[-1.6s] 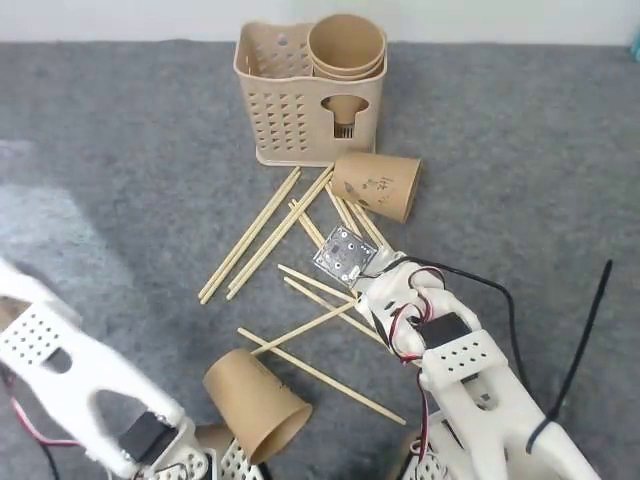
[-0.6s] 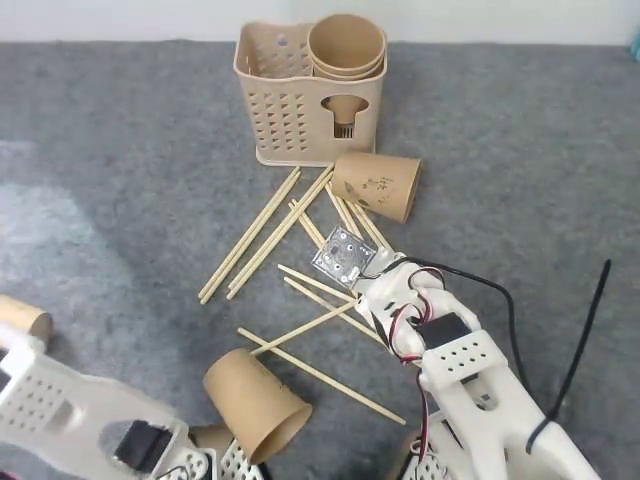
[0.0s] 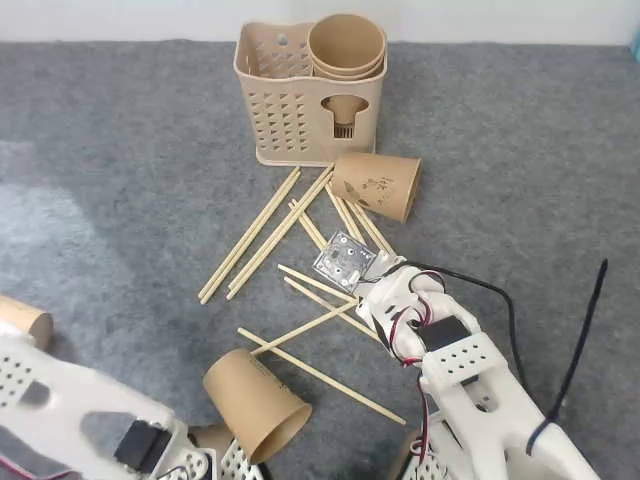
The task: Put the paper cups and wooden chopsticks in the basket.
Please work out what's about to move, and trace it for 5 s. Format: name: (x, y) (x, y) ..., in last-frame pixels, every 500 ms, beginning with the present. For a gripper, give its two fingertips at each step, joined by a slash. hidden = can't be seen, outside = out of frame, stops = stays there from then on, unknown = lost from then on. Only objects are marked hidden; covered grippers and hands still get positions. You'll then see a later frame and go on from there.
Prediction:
brown paper cup: (12, 326) (17, 329) (22, 332) (38, 324) (22, 307) (30, 309) (42, 330) (45, 336) stops
left gripper: outside outside (14, 282)/(33, 266) (22, 272)/(38, 256) (0, 258)/(33, 236) (0, 284)/(20, 268) (0, 299)/(52, 285) (0, 307)/(54, 291) outside outside outside

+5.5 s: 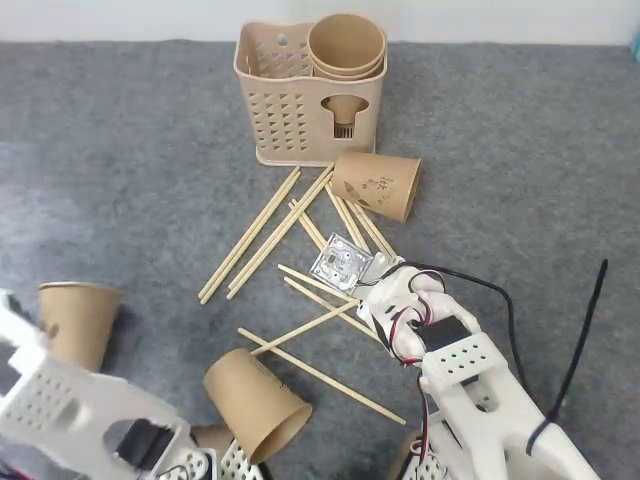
brown paper cup: (77, 328) (131, 336) (141, 342) stops
brown paper cup: (257, 404) (257, 404) (257, 404) (257, 404) (257, 404) (257, 404) (256, 403) (249, 405) (268, 348) (296, 232) (318, 105)
left gripper: (25, 338)/(38, 328) (87, 310)/(99, 304) (70, 282)/(84, 274) (60, 286)/(74, 279) (52, 305)/(66, 297) (20, 320)/(34, 312) outside outside outside outside outside
right gripper: (367, 302)/(377, 294) (366, 304)/(376, 296) (368, 322)/(378, 312) (345, 366)/(343, 341) (298, 410)/(291, 378) (280, 430)/(266, 400) (275, 417)/(265, 388) (274, 398)/(269, 382) (296, 330)/(294, 321) (324, 221)/(325, 212) (346, 109)/(351, 102)

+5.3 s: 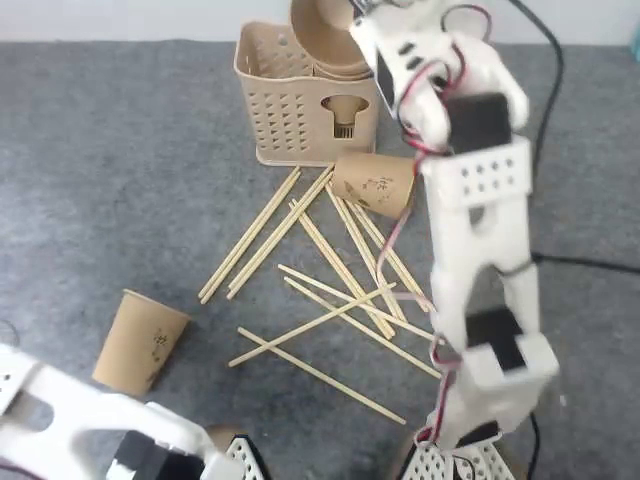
brown paper cup: (141, 342) (141, 342) (141, 342) (141, 342) (141, 342) (141, 342) (141, 342) (141, 342) (142, 345) (145, 358) (142, 340)
brown paper cup: (331, 29) (339, 34) (342, 41) (345, 37) (346, 49) stops
left gripper: outside outside outside outside outside (42, 314)/(56, 304) (74, 285)/(112, 274) (98, 289)/(138, 281) (115, 310)/(152, 305) (112, 331)/(129, 326) (108, 321)/(117, 316)
right gripper: (359, 42)/(366, 36) (365, 48)/(374, 43) (366, 51)/(377, 46) (360, 36)/(384, 28) (376, 34)/(394, 24) (418, 100)/(440, 88) (373, 180)/(395, 166) (355, 210)/(377, 196) (342, 226)/(364, 212) (344, 224)/(366, 210) (346, 220)/(368, 206)

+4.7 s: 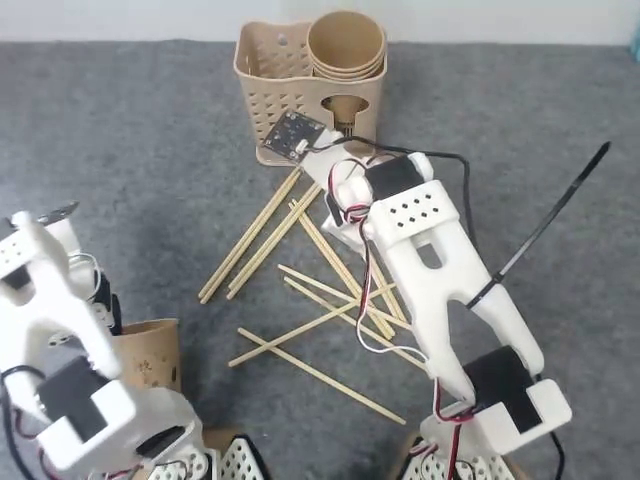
brown paper cup: (146, 364) (131, 291) (149, 226) (164, 218) (159, 223) (157, 224) (157, 224) (157, 224) (157, 224) (163, 224) (189, 199)
left gripper: (110, 340)/(120, 335) (99, 282)/(108, 277) (120, 228)/(129, 223) (139, 221)/(157, 216) (138, 226)/(169, 220) (78, 220)/(147, 194) (0, 256)/(52, 215) (0, 303)/(11, 261) (0, 316)/(4, 274) (0, 316)/(13, 274) (0, 312)/(40, 270)
right gripper: (344, 223)/(366, 209) (346, 219)/(368, 205) (351, 231)/(373, 216) (352, 243)/(375, 227) (350, 248)/(372, 232) (344, 244)/(366, 228) (263, 188)/(288, 178) (202, 201)/(228, 190) (176, 218)/(201, 205) (182, 225)/(201, 215) (214, 196)/(222, 190)

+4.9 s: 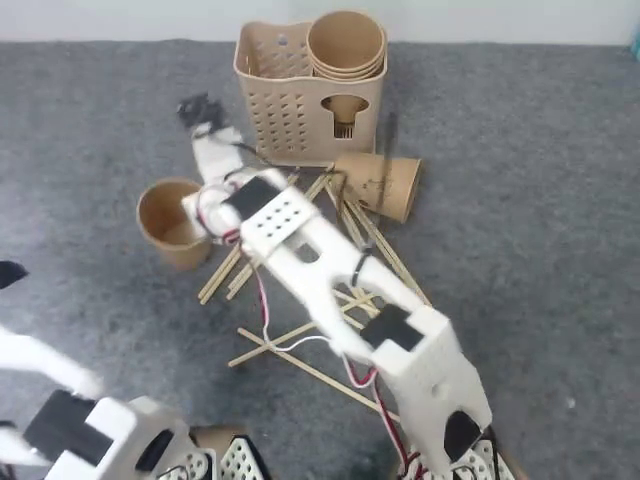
brown paper cup: (176, 223) (283, 86) (352, 26) (358, 29) (352, 34) (346, 39) stops
left gripper: (0, 315)/(28, 272) (24, 301)/(85, 264) (40, 295)/(106, 261) (55, 287)/(121, 256) (79, 274)/(147, 247) (103, 261)/(172, 238) (228, 232)/(295, 226) (336, 208)/(398, 219) (381, 198)/(435, 222) (386, 193)/(428, 216) (383, 189)/(402, 200)
right gripper: (202, 220)/(210, 214) (312, 81)/(321, 76) (383, 24)/(393, 20) (406, 32)/(422, 27) (429, 41)/(456, 36) (452, 50)/(489, 44) (535, 124)/(563, 124) (575, 197)/(595, 201) (529, 246)/(546, 247) (512, 258)/(528, 258) (508, 257)/(524, 256)

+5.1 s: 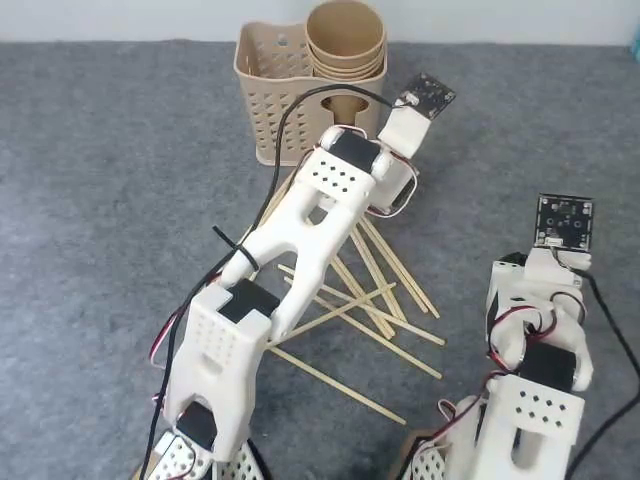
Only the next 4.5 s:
brown paper cup with leaf print: hidden hidden hidden hidden hidden (353, 174) (353, 174) (353, 172) (350, 167) (339, 162)
left gripper: (382, 188)/(396, 196) (390, 188)/(403, 195) (382, 180)/(402, 190) (372, 188)/(410, 205) (257, 190)/(299, 188) (158, 204)/(201, 188) (131, 254)/(165, 242) (135, 260)/(168, 250) stops
right gripper: (508, 257)/(524, 256) (505, 260)/(521, 259) (505, 260)/(521, 259) (484, 258)/(500, 255) (455, 236)/(476, 231) (424, 214)/(448, 208) (389, 194)/(413, 188) (380, 188)/(402, 181) (375, 183)/(393, 178) (368, 180)/(380, 176)

